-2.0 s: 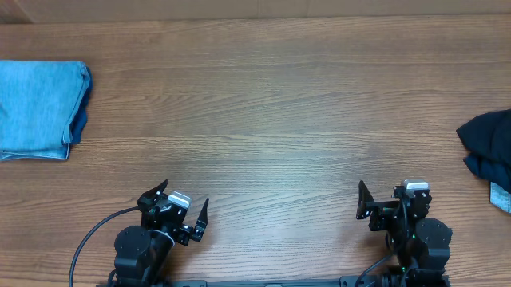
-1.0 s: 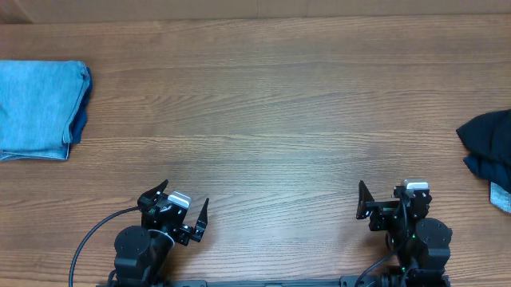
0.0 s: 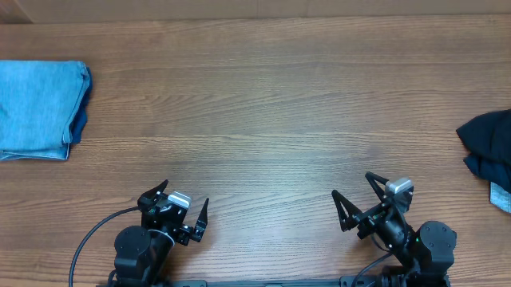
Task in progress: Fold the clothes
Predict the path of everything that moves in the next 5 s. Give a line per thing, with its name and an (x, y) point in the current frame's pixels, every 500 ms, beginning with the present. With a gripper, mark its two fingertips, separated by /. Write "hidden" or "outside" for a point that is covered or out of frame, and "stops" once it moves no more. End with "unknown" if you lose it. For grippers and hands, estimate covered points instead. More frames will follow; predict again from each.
black garment: (490, 136) (490, 136) (490, 136) (490, 136) (490, 136) (490, 136) (490, 136) (490, 136) (490, 127) (452, 83) (294, 58)
robot's left gripper: (167, 181)/(206, 197) (168, 176)/(208, 192) (145, 175)/(192, 186) (106, 130)/(166, 138) (113, 107)/(172, 118) (129, 105)/(181, 114) (143, 104)/(190, 112) (122, 94)/(176, 104) (57, 118)/(135, 129) (37, 143)/(121, 153) (37, 143)/(121, 153)
robot's right gripper: (333, 189)/(364, 174) (345, 163)/(377, 165) (360, 113)/(391, 128) (492, 98)/outside outside outside outside outside outside (487, 18)/(487, 18) (385, 9)/(385, 9)

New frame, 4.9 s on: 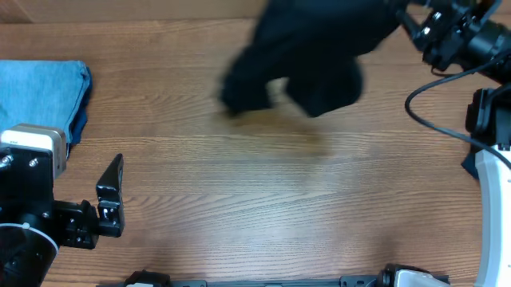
black garment: (305, 49) (252, 92) (200, 135) (230, 159) (248, 155) (246, 155) (246, 155) (248, 153) (251, 152) stops
robot's left gripper: (37, 143)/(121, 153) (37, 143)/(121, 153) (37, 143)/(121, 153) (37, 143)/(121, 152) (37, 143)/(121, 153) (45, 139)/(128, 151) (120, 105)/(178, 117) (158, 107)/(200, 109) (170, 146)/(205, 145) (181, 174)/(211, 171) (202, 171)/(206, 170)
robot's right gripper: outside (332, 45)/(332, 45) (206, 100)/(206, 100) (252, 85)/(254, 84) (320, 74)/(325, 75) (339, 89)/(356, 95) (274, 127)/(292, 127) (286, 131)/(306, 130) (318, 126)/(340, 131) (302, 130)/(323, 134) (302, 130)/(323, 134)

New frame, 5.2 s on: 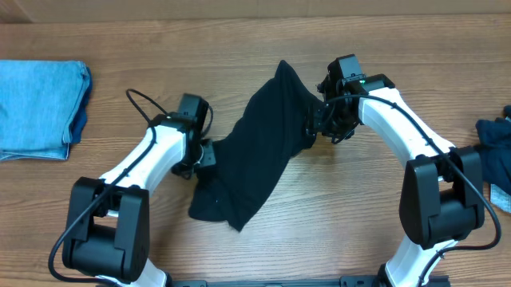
black garment: (252, 151) (232, 119) (228, 111) (228, 111) (229, 90) (232, 44) (218, 74) (208, 84) (222, 100) (191, 129) (169, 114)
robot's left gripper: (199, 166)/(200, 166) (165, 79)/(165, 79) (165, 75)/(165, 75) (165, 77)/(165, 77) (162, 67)/(162, 67) outside (107, 2)/(107, 2) (148, 23)/(148, 23) (166, 30)/(166, 30) (127, 55)/(127, 55) outside
robot's right gripper: (302, 131)/(323, 134) (302, 130)/(323, 133) (289, 106)/(320, 109) (287, 111)/(310, 113) (296, 100)/(300, 101) (342, 48)/(345, 49) (353, 55)/(356, 55) (333, 65)/(340, 65) (293, 66)/(309, 65) (273, 79)/(293, 78) (272, 94)/(291, 95)

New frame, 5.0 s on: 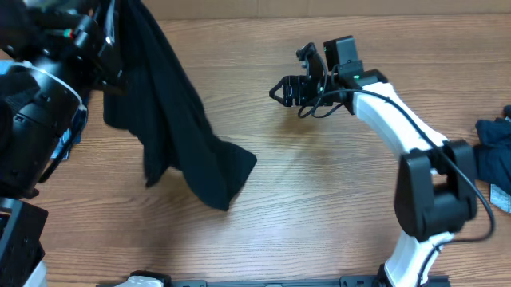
black garment: (169, 116) (167, 95) (151, 99) (143, 80) (162, 71) (163, 68) (160, 65) (156, 62) (152, 71) (148, 83) (200, 93)
robot's right gripper: (271, 94)/(291, 95) (242, 117)/(262, 111) (217, 157)/(242, 137) (205, 172)/(237, 144) (204, 167)/(236, 142) (207, 155)/(240, 132) (217, 141)/(224, 137) (203, 146)/(234, 127) (210, 138)/(215, 135) (240, 116)/(240, 116) (302, 85)/(302, 85)

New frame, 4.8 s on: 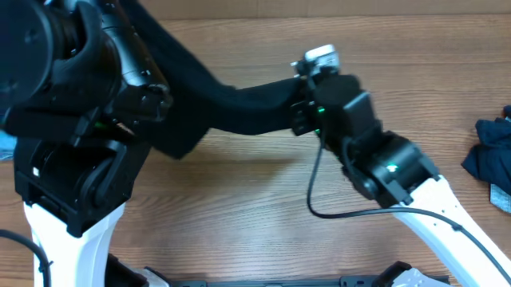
black garment: (188, 92) (224, 96) (252, 114) (277, 113) (303, 112) (334, 101) (363, 104) (370, 91) (372, 100) (371, 99) (370, 90)
robot's left gripper: outside outside outside (153, 5)/(187, 7) (206, 36)/(232, 45) (265, 76)/(284, 90) (318, 124)/(331, 138) (334, 136)/(347, 150) (319, 114)/(336, 125) (298, 107)/(314, 115) (344, 141)/(362, 153)
robot's right gripper: (295, 86)/(295, 86) (310, 82)/(310, 82) (319, 60)/(319, 60) (327, 40)/(327, 40) (347, 27)/(347, 27) (409, 11)/(409, 11) (429, 15)/(430, 15) (441, 3)/(441, 3) (430, 16)/(430, 16) (433, 0)/(433, 1) outside

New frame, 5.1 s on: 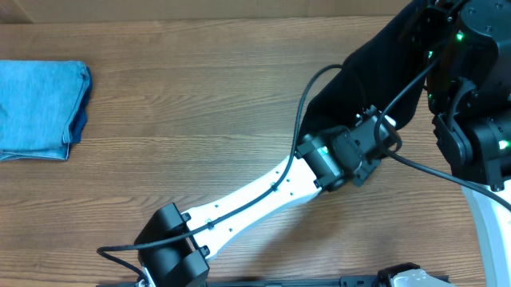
black garment: (370, 88) (365, 93) (359, 88) (348, 104) (337, 120) (303, 100) (304, 96) (327, 102) stops
robot's left gripper: (345, 144)/(363, 157) (366, 150)/(383, 164) (328, 116)/(344, 127) (284, 87)/(301, 94) (231, 65)/(247, 69) (188, 49)/(209, 50) (200, 65)/(220, 67) (223, 76)/(245, 80) (252, 102)/(272, 109) (286, 100)/(307, 114) (306, 119)/(323, 134)
robot's right gripper: outside outside (417, 8)/(417, 8) (409, 19)/(409, 19) (339, 48)/(339, 48) outside (351, 73)/(353, 73) (427, 72)/(432, 74) (395, 74)/(419, 85) (393, 54)/(414, 70) (390, 55)/(410, 71)

